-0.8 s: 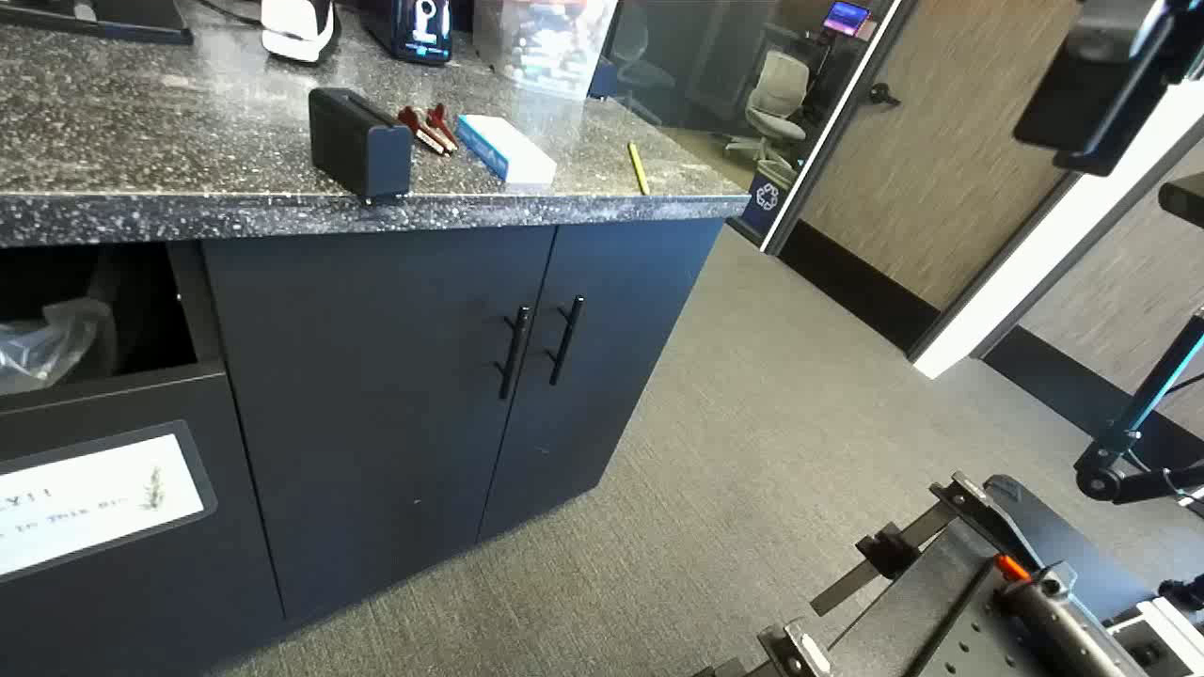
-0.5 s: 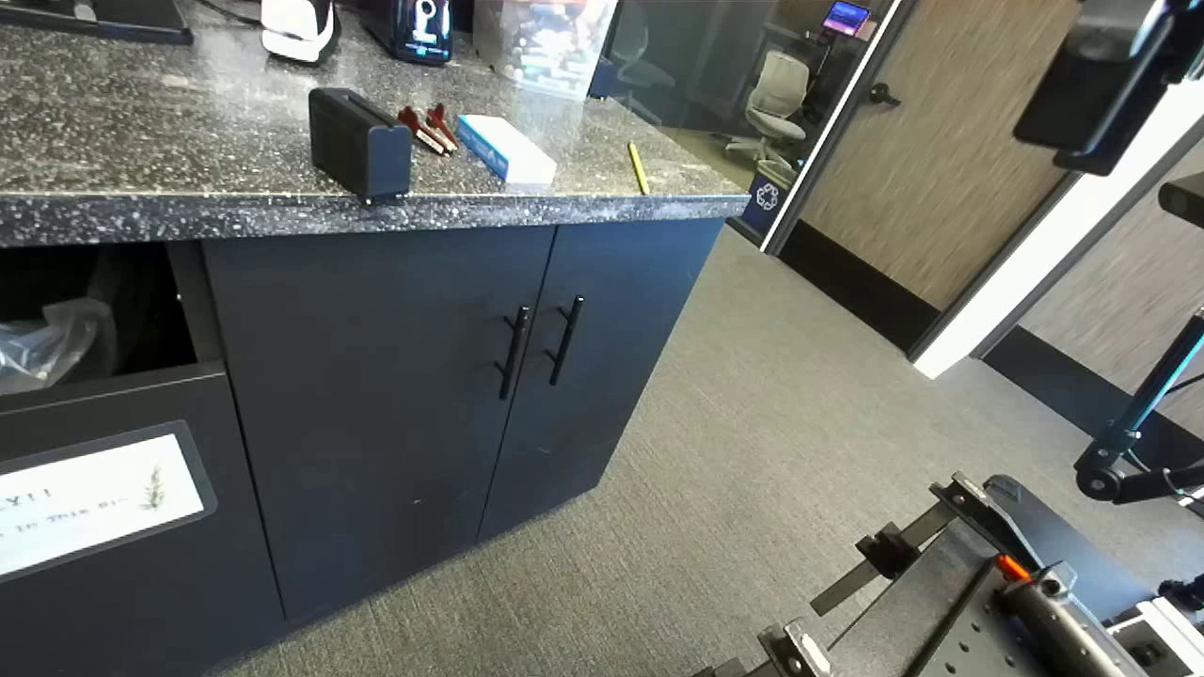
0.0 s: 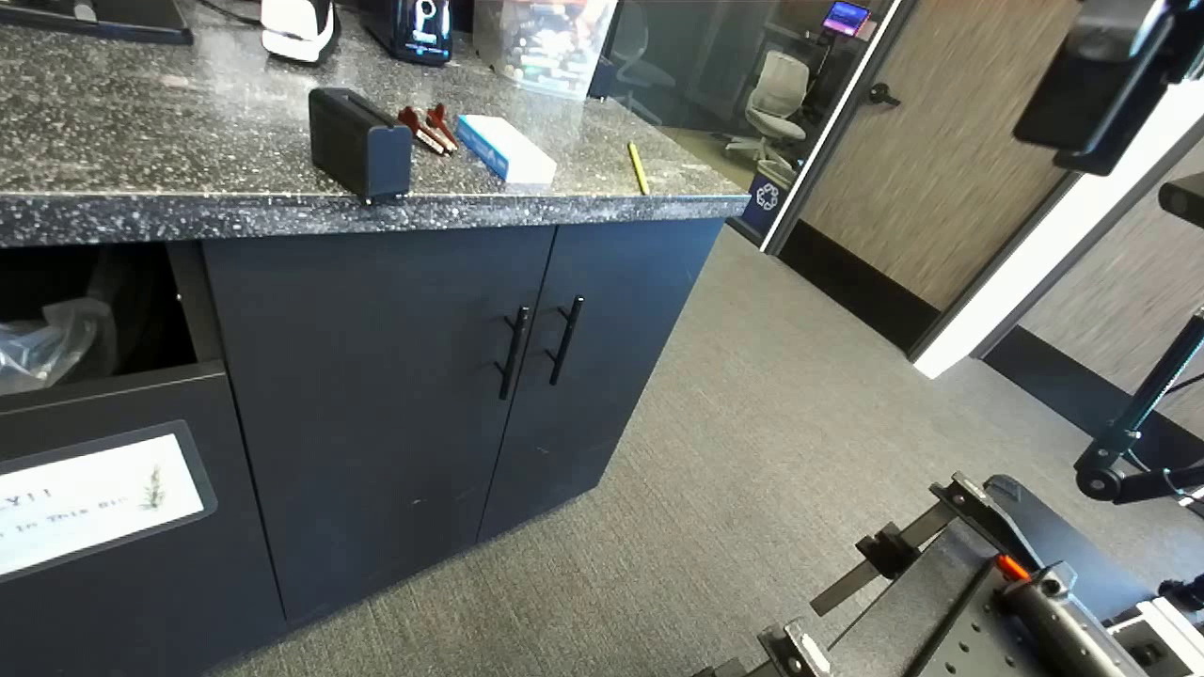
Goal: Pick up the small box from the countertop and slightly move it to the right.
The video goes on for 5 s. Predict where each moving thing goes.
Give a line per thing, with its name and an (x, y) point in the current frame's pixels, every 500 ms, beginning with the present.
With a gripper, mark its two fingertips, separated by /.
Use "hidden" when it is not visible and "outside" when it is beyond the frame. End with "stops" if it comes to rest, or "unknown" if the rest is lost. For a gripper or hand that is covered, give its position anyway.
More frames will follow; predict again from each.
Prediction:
small blue and white box: (506, 149) (506, 149) (506, 149) (506, 149) (506, 149) (510, 139) (514, 129) (538, 113) (641, 78) (684, 121) (719, 177)
gripper: (1104, 174)/(1077, 155) (1083, 183)/(1049, 166) (846, 213)/(776, 211) (706, 170)/(638, 165) (613, 137)/(543, 129) (560, 152)/(488, 145) (546, 166)/(485, 160) (553, 114)/(509, 106) (659, 75)/(620, 65) (748, 146)/(714, 139) (739, 182)/(706, 177)

